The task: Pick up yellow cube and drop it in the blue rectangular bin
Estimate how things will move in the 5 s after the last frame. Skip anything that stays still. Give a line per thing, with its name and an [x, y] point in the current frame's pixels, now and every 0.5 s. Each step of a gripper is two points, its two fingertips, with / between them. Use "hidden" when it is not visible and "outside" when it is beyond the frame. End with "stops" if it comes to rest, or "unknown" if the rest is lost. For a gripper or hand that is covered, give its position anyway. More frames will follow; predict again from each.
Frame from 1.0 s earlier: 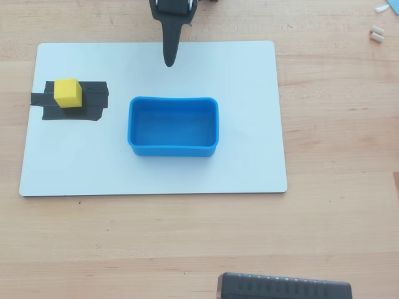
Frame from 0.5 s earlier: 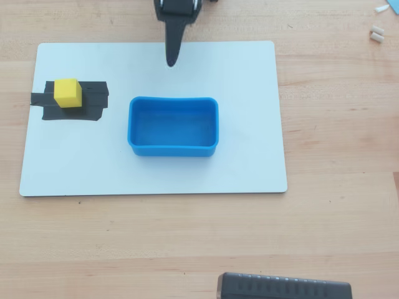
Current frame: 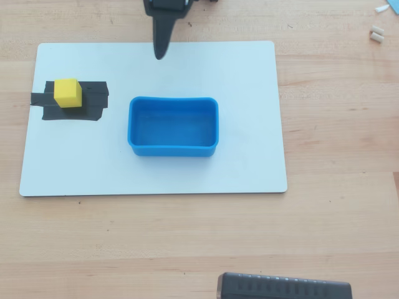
yellow cube: [68, 93] [68, 93] [68, 93] [68, 93] [68, 93] [68, 92] [75, 91] [136, 107] [177, 123] [181, 126] [181, 126]
gripper: [159, 59]/[159, 59] [110, 40]/[110, 40] [72, 59]/[72, 59] [65, 75]/[63, 93] [73, 74]/[71, 99] [75, 83]/[73, 108] [77, 79]/[74, 99] [142, 96]/[140, 118] [181, 105]/[181, 128] [177, 65]/[176, 86] [177, 42]/[177, 42]

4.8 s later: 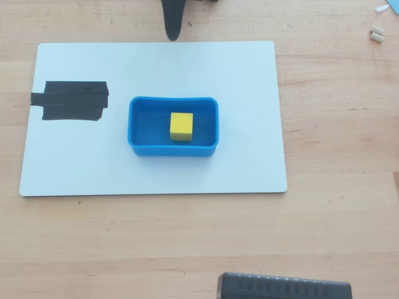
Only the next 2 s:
gripper: [177, 36]/[177, 36] [174, 54]/[174, 54] [177, 65]/[177, 65] [177, 66]/[177, 66] [174, 65]/[174, 65]

